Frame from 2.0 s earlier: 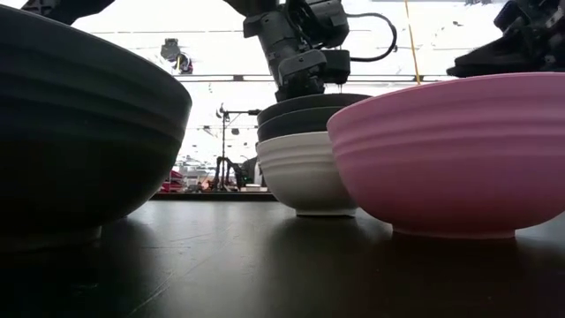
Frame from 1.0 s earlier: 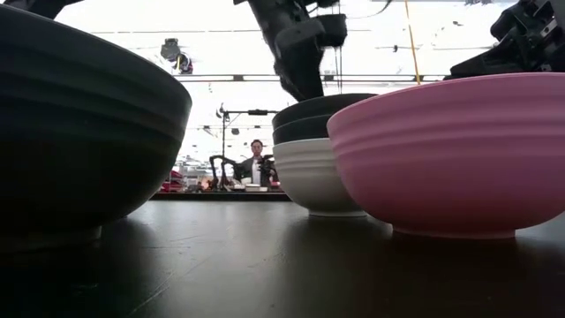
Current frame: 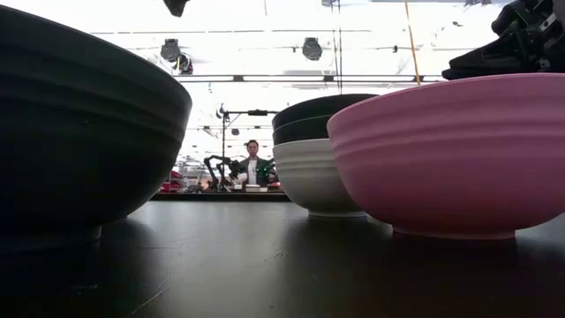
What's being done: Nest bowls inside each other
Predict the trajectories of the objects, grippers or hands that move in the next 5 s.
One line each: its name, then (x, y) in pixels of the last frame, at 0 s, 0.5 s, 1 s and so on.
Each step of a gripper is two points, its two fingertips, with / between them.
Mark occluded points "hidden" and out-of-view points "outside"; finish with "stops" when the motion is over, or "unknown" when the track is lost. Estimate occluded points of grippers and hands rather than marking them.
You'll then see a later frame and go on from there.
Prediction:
left gripper: (179, 17)/(173, 13) (200, 57)/(198, 44) (169, 67)/(164, 54) (135, 87)/(131, 77) (119, 95)/(115, 86) (115, 98)/(110, 89) stops
right gripper: (442, 74)/(449, 63) (442, 73)/(449, 62) (442, 73)/(449, 62) (444, 80)/(451, 69) (444, 78)/(451, 68) (450, 65)/(454, 49) (458, 39)/(464, 19) (456, 28)/(463, 14) (466, 62)/(450, 35) (464, 72)/(461, 49) (468, 84)/(461, 66)

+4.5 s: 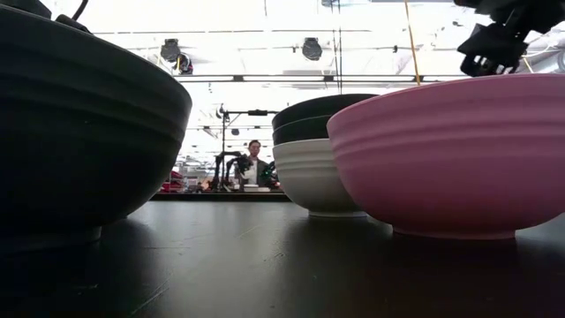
pink bowl: (455, 155) (455, 155) (455, 155) (455, 155) (455, 155) (455, 155) (455, 155) (491, 122) (474, 47) (403, 1) (407, 9)
right gripper: (464, 72)/(461, 49) (468, 84)/(461, 66) (472, 97)/(461, 83) (482, 126)/(461, 112) (496, 150)/(467, 136) (499, 162)/(471, 152) (495, 169)/(476, 162) (484, 150)/(479, 146) (462, 82)/(457, 77) (402, 21)/(398, 15) (405, 32)/(401, 25)

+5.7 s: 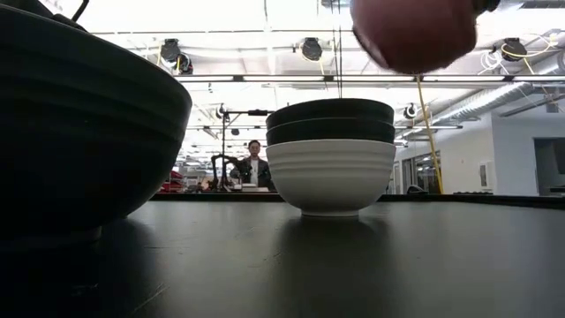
pink bowl: (413, 19) (393, 33) (372, 48) (356, 54) (341, 58) (334, 68) (337, 81) (334, 109) (336, 112) stops
right gripper: (408, 46)/(404, 39) (388, 57)/(385, 50) (368, 68)/(366, 61) (351, 76)/(351, 69) (336, 83)/(337, 77) (329, 94)/(331, 89) (334, 107)/(334, 101) (331, 134)/(331, 129) (333, 139)/(333, 133) stops

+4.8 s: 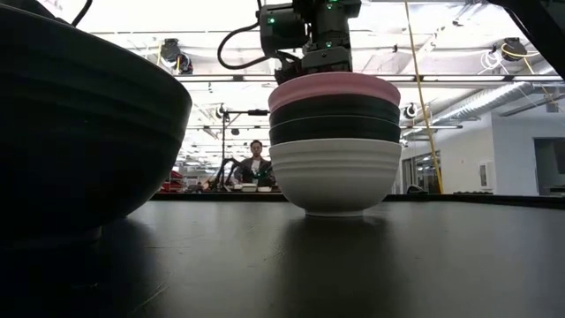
pink bowl: (335, 117) (333, 115) (323, 115) (318, 121) (317, 129) (316, 135) (316, 135) (320, 133) (328, 122) (333, 112) (335, 115)
white bowl: (335, 177) (334, 174) (324, 178) (319, 179) (318, 178) (317, 177) (317, 177) (320, 176) (327, 176) (333, 176) (337, 175)
dark green bowl: (335, 155) (334, 154) (323, 159) (318, 160) (317, 158) (316, 157) (316, 157) (319, 157) (327, 156) (333, 155) (337, 154)
dark green bowl: (335, 137) (333, 135) (323, 140) (318, 141) (317, 140) (316, 140) (316, 140) (320, 139) (327, 138) (333, 135) (336, 133)
right gripper: (333, 143)/(333, 138) (331, 141)/(331, 136) (322, 133)/(322, 126) (319, 130)/(319, 123) (320, 133)/(320, 124) (323, 130)/(322, 121) (328, 110)/(327, 101) (335, 119)/(335, 110) (339, 120)/(339, 112) (341, 123)/(341, 116) (341, 134)/(341, 127)

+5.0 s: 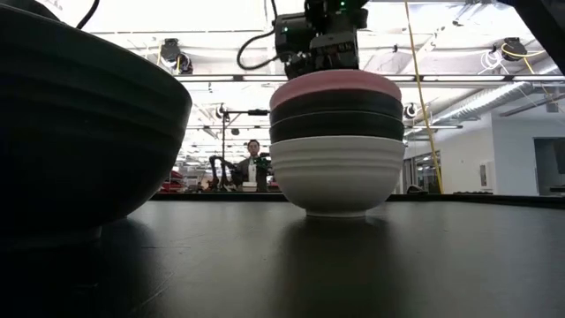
right gripper: (341, 134)/(341, 127) (340, 137)/(340, 130) (338, 139)/(338, 131) (334, 142)/(336, 132) (333, 132)/(336, 118) (337, 91)/(341, 77) (348, 42)/(353, 27) (398, 70)/(406, 56) (424, 73)/(422, 47) (449, 76)/(437, 38) (467, 80)/(450, 37)

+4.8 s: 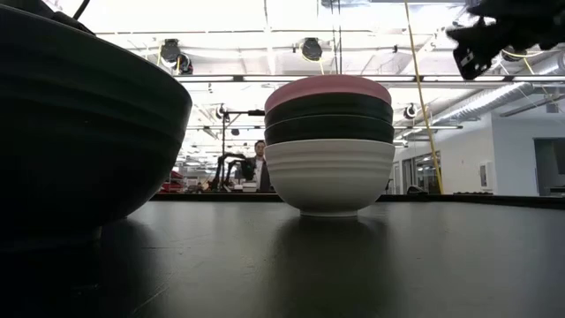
left gripper: (115, 99)/(110, 90) (115, 99)/(110, 90) (115, 99)/(110, 90) (115, 99)/(110, 90) (113, 95)/(112, 87) (107, 91)/(121, 94) (93, 93)/(124, 104) (79, 115)/(119, 128) (79, 133)/(121, 144) (83, 140)/(122, 149) (93, 143)/(113, 149)
right gripper: (464, 78)/(447, 33) (470, 84)/(456, 45) (476, 90)/(465, 57) (477, 99)/(472, 60) (470, 101)/(466, 56) (468, 102)/(463, 59) (469, 104)/(463, 60) stops

